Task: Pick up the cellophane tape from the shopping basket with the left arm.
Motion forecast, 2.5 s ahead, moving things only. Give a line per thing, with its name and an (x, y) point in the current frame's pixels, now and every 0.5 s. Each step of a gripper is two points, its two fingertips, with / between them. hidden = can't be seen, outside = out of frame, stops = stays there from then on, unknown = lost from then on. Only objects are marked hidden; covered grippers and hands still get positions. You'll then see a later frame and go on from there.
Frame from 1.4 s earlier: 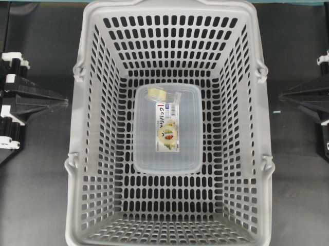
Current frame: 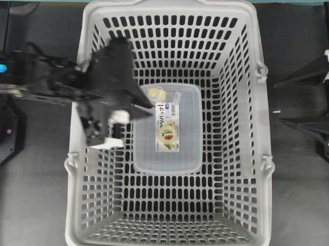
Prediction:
yellowish cellophane tape roll: (168, 135) (168, 135) (168, 135) (168, 135) (169, 129) (171, 122)
robot's left gripper: (152, 104)/(151, 119) (173, 102)/(171, 140) (173, 111)/(171, 147) (170, 115)/(167, 149) (167, 123)/(165, 144) (176, 111)/(174, 136)
robot's right gripper: (291, 127)/(287, 82) (300, 125)/(295, 80) (305, 125)/(299, 80) (304, 126)/(298, 81) (304, 126)/(299, 81) (309, 125)/(303, 79)

